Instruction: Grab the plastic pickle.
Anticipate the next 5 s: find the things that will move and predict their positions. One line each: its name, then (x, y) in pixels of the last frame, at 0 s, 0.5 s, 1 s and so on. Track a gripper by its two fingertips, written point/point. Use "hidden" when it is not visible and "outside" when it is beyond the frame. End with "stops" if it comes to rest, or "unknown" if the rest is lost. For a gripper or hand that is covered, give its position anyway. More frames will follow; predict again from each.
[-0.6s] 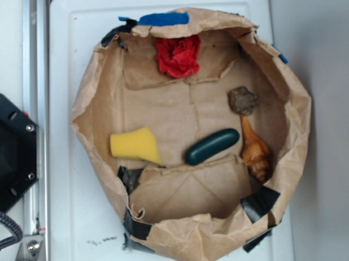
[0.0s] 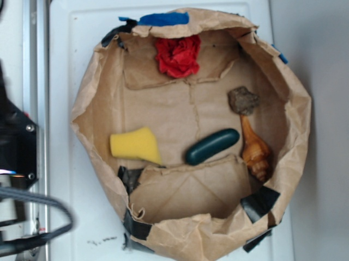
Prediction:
dark green plastic pickle: (212, 146) (212, 146) (212, 146) (212, 146) (212, 146) (212, 146) (212, 146) (212, 146) (213, 148) (209, 145) (188, 117)
black robot gripper: outside outside (171, 190)/(176, 82) (180, 177)/(183, 86) (197, 158)/(198, 91) (216, 163)/(210, 102) (231, 181)/(216, 120) (231, 180)/(215, 121) (229, 176)/(214, 126) (221, 164)/(209, 128) (197, 134)/(189, 101)

